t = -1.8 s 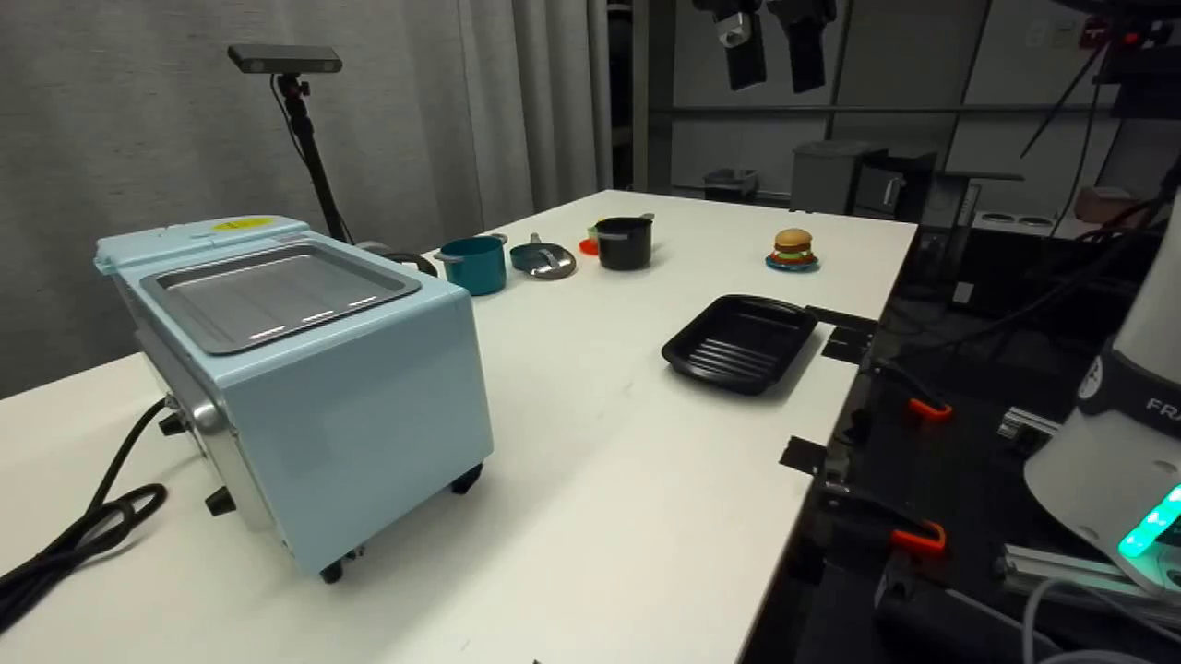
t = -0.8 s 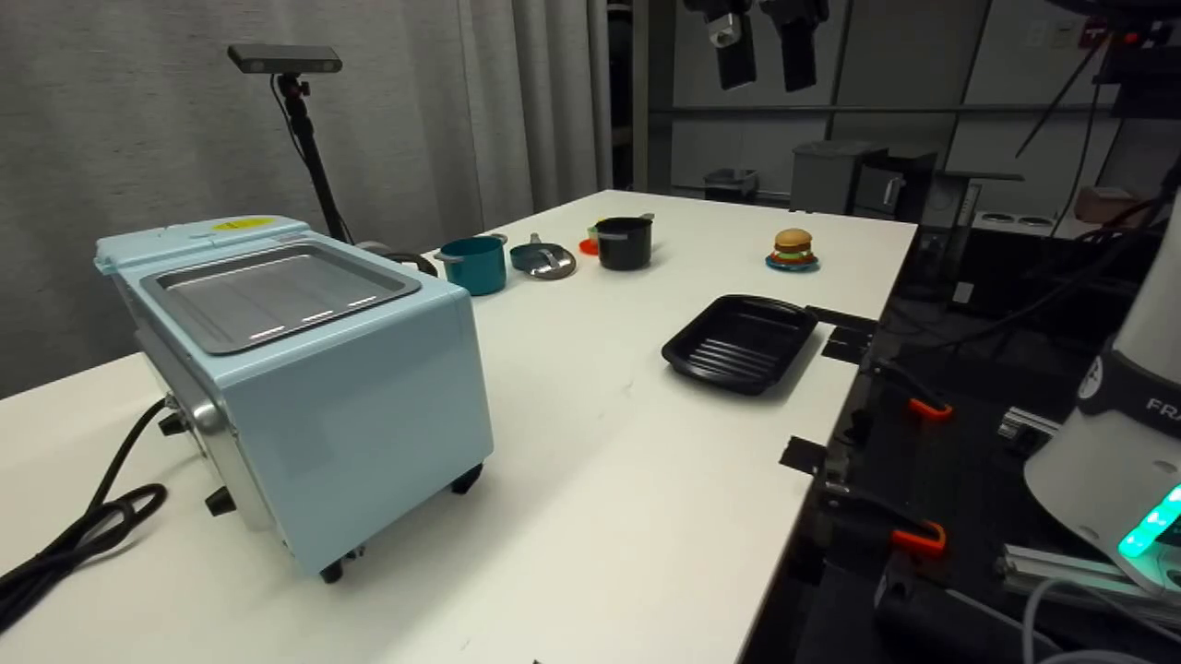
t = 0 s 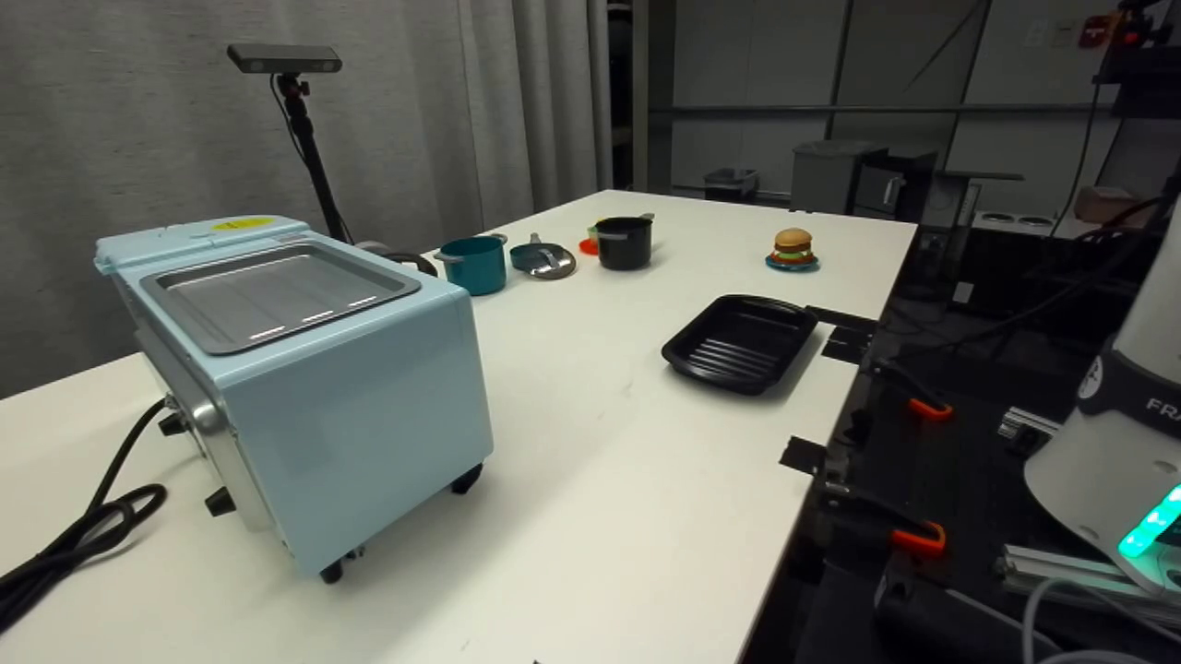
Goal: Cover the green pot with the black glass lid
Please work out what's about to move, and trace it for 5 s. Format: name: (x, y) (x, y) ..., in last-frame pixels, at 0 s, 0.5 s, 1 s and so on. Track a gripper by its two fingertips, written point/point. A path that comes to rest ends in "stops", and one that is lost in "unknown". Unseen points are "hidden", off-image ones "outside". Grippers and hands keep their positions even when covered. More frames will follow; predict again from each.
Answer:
gripper: outside outside outside (657, 9)/(597, 13) (622, 61)/(568, 67) (602, 118)/(553, 128) (595, 121)/(548, 132) (594, 123)/(547, 134) (593, 170)/(550, 182) (583, 208)/(543, 222) (572, 216)/(534, 231)

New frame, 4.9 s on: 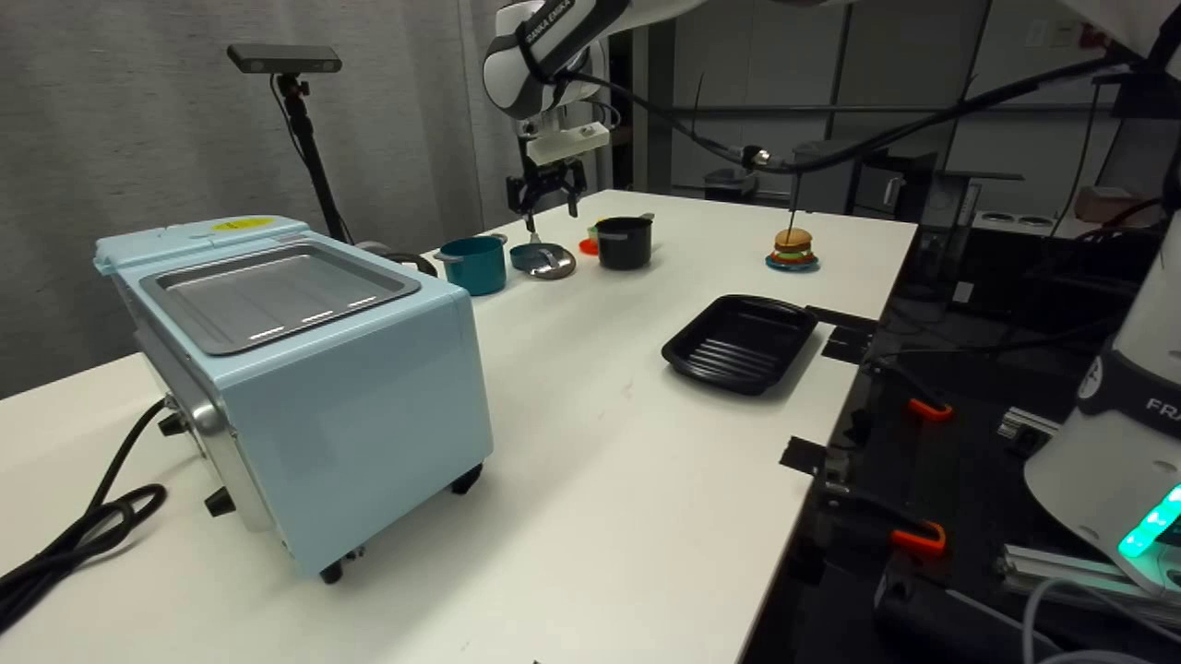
black glass lid: (550, 260) (550, 260) (550, 260) (550, 260) (550, 260) (548, 260) (540, 262) (547, 259) (537, 240) (525, 221) (503, 210)
gripper: (573, 214)/(535, 229) (572, 231)/(535, 246) (574, 243)/(537, 260) (573, 245)/(536, 261) (566, 249)/(529, 265) (558, 258)/(531, 269) (546, 260)/(539, 262) (557, 255)/(550, 258) (569, 231)/(563, 233) (533, 217)/(526, 219) (515, 205)/(507, 206)

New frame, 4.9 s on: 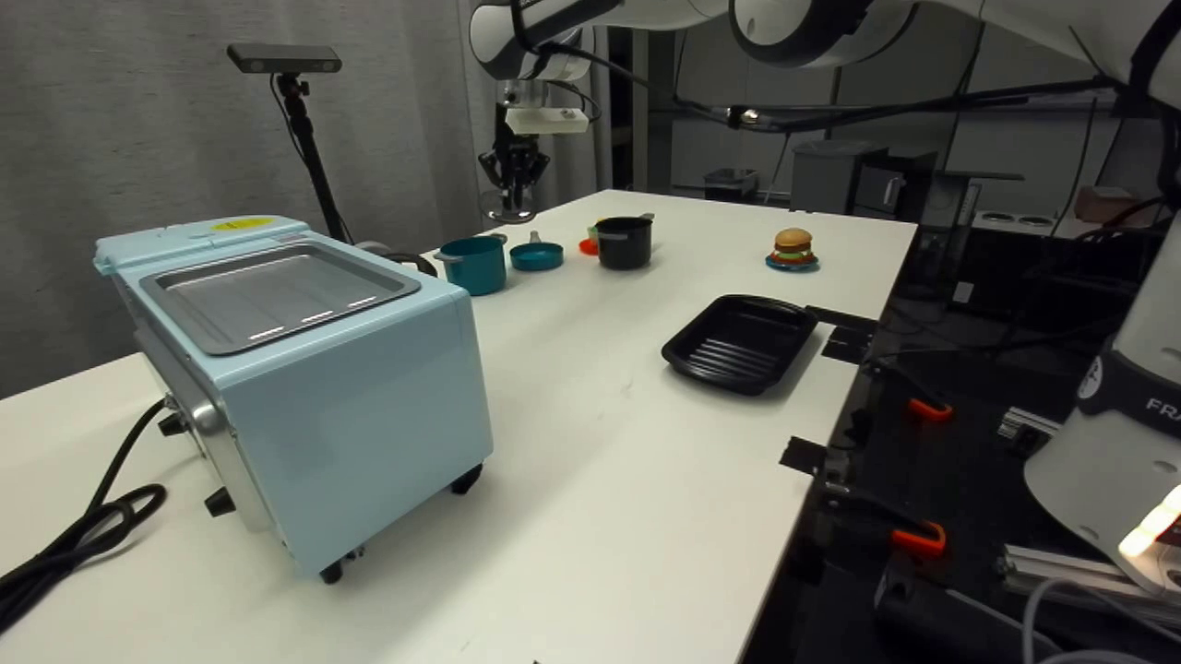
black glass lid: (507, 208) (492, 215) (491, 224) (491, 233) (496, 228) (495, 221) (489, 218) (496, 228) (506, 238) stops
gripper: (518, 206)/(511, 206) (499, 211)/(491, 211) (480, 227)/(471, 228) (494, 231)/(486, 232) (502, 224)/(493, 224) (502, 214)/(494, 214) (496, 213)/(488, 213) (496, 213)/(486, 213) (515, 208)/(481, 209) (529, 204)/(488, 206) (535, 209)/(492, 211)

